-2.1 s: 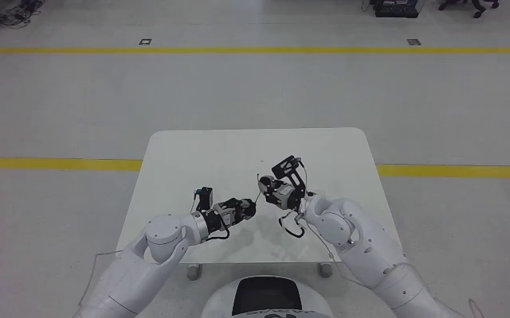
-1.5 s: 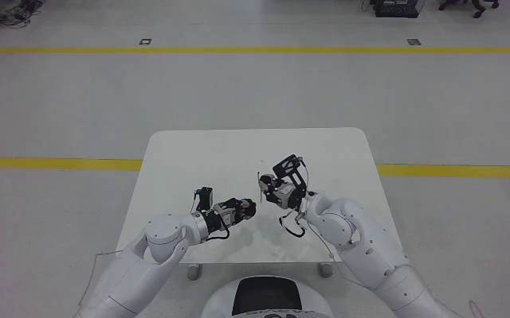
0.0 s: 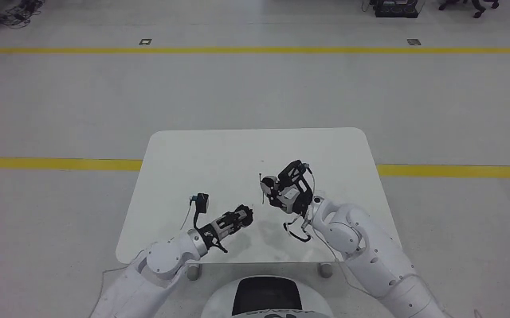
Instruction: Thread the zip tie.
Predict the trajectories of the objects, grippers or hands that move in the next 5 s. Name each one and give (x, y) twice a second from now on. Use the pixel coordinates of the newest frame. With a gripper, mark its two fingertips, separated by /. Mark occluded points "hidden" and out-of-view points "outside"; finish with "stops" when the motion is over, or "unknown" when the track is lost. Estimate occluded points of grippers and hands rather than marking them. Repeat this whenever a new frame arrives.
black zip tie: (262, 188) (258, 192) (254, 196) (253, 198) stops
robot's right gripper: (261, 184)/(261, 183) (256, 188)/(256, 188) (252, 191)/(253, 190) (250, 193)/(250, 193) stops

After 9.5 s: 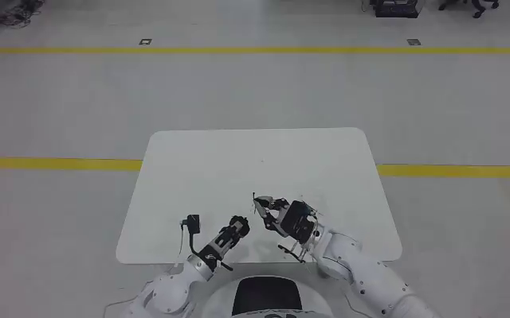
black zip tie: (255, 203) (252, 206) (249, 210) (245, 212) (250, 212) (253, 211) (256, 212) (254, 213) stops
robot's right gripper: (253, 200)/(254, 200) (253, 204)/(253, 204) (248, 207)/(248, 207) (243, 210)/(243, 209) (250, 209)/(250, 209) (253, 207)/(253, 207) (256, 208)/(256, 208) (253, 209)/(253, 209) stops

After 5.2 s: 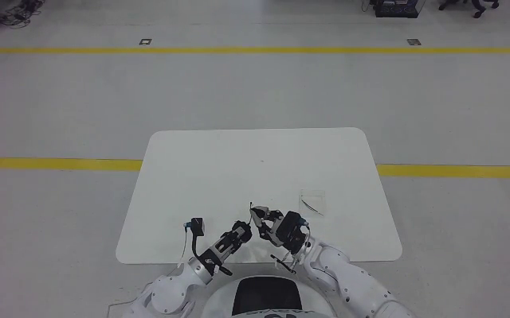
robot's right gripper: (250, 210)/(250, 209) (248, 211)/(249, 211) (246, 213)/(247, 212) (247, 213)/(247, 213) (245, 214)/(245, 214) (247, 213)/(247, 213) (251, 210)/(251, 210) (248, 213)/(249, 212) (250, 213)/(250, 213) (251, 226)/(267, 203) (254, 235)/(279, 199)

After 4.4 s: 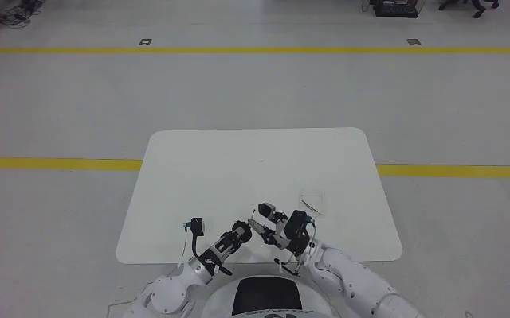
black zip tie: (251, 219) (250, 217) (247, 216) (245, 215) (243, 216) (242, 216) (242, 216) (243, 218) (250, 211) (256, 205) (253, 199)
robot's left gripper: (247, 225)/(247, 225) (247, 225)/(247, 225) (243, 220)/(243, 220) (242, 221)/(242, 221) (240, 222)/(240, 222) (239, 222)/(239, 222) (240, 223)/(239, 222) (240, 224)/(240, 224) (247, 217)/(247, 217) (258, 215)/(258, 215) (258, 209)/(258, 209)
robot's right gripper: (249, 221)/(259, 207) (252, 238)/(278, 201) (267, 219)/(288, 196) (267, 211)/(283, 199) (267, 212)/(280, 206) (273, 205)/(282, 206) (298, 198)/(291, 209) (313, 205)/(294, 216) (307, 207)/(288, 222) (302, 204)/(276, 225) (305, 195)/(272, 222)

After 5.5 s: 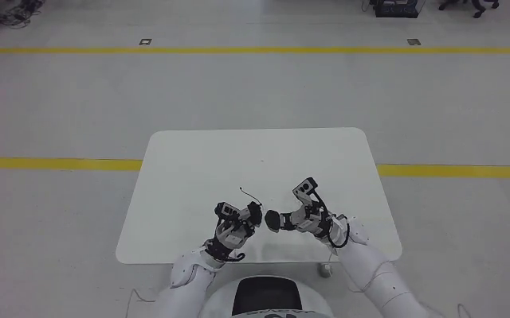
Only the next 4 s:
black zip tie: (253, 197) (252, 199) (251, 200) (250, 202) (251, 204) (253, 204) (255, 205) (257, 206) (260, 208)
robot's right gripper: (299, 192)/(264, 222) (283, 195)/(261, 215) (273, 201)/(260, 213) (268, 206)/(263, 211) (266, 208)/(265, 209) (266, 210)/(265, 211) (267, 210)/(267, 210) (271, 210)/(270, 210) (273, 209)/(273, 210)

